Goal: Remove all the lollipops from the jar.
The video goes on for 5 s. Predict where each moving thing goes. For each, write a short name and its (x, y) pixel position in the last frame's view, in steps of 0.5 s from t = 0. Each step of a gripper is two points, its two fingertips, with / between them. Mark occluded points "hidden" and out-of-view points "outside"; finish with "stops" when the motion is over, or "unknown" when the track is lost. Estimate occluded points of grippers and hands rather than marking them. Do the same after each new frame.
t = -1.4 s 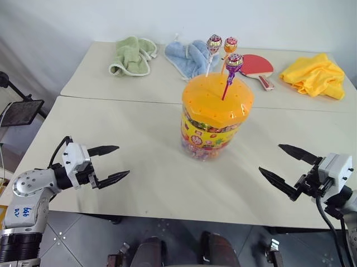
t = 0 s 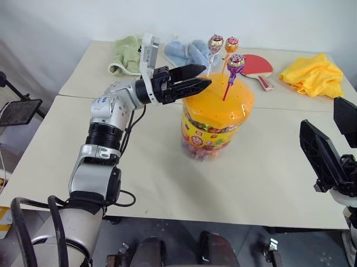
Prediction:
white-stick lollipop: (214, 52) (217, 50) (163, 12) (105, 120) (96, 153) (98, 152) hidden hidden hidden hidden hidden
purple lollipop: (234, 72) (242, 76) (233, 76) (242, 77) (241, 77) (236, 76) (238, 77) (292, 34) (316, 132) (297, 168) (282, 166)
orange lollipop: (230, 51) (234, 52) (220, 53) (228, 54) (227, 54) (222, 54) (223, 55) (226, 54) (220, 54) stops
left gripper: (206, 67)/(212, 81) (212, 66)/(215, 70) (167, 28)/(169, 30) (105, 129)/(107, 130) (104, 138)/(106, 146) (124, 103)/(126, 122) (137, 95)/(138, 118) (142, 92)/(141, 121) (156, 123)/(153, 157) (157, 125)/(155, 160) (150, 108)/(151, 136)
right gripper: (336, 98)/(304, 120) (323, 102)/(290, 125) (308, 100)/(278, 128) (260, 126)/(245, 165) (244, 119)/(232, 155) (238, 98)/(223, 127) (229, 88)/(218, 104) (270, 50)/(264, 55) (310, 143)/(307, 145) (314, 168)/(302, 175) (282, 134)/(271, 141)

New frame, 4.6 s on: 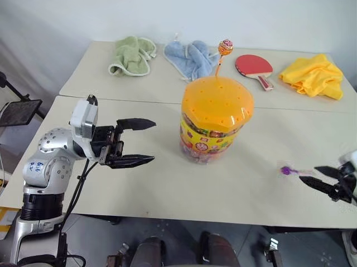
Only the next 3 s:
purple lollipop: (291, 171) (280, 165) (269, 160) (263, 157) (264, 157) (265, 157) (268, 159)
orange lollipop: (224, 54) (221, 52) (219, 51) (230, 43) (290, 46) (330, 164) (321, 187)
left gripper: (156, 124)/(155, 158) (148, 104)/(150, 131) (140, 85)/(145, 104) (135, 71)/(141, 87) (142, 78)/(143, 99) (165, 128)/(161, 160) (157, 131)/(156, 160)
right gripper: (313, 167)/(298, 177) (274, 125)/(264, 132) (235, 83)/(230, 87) (225, 49)/(221, 51) (285, 48)/(282, 50) (331, 162)/(326, 166) (333, 174)/(318, 183)

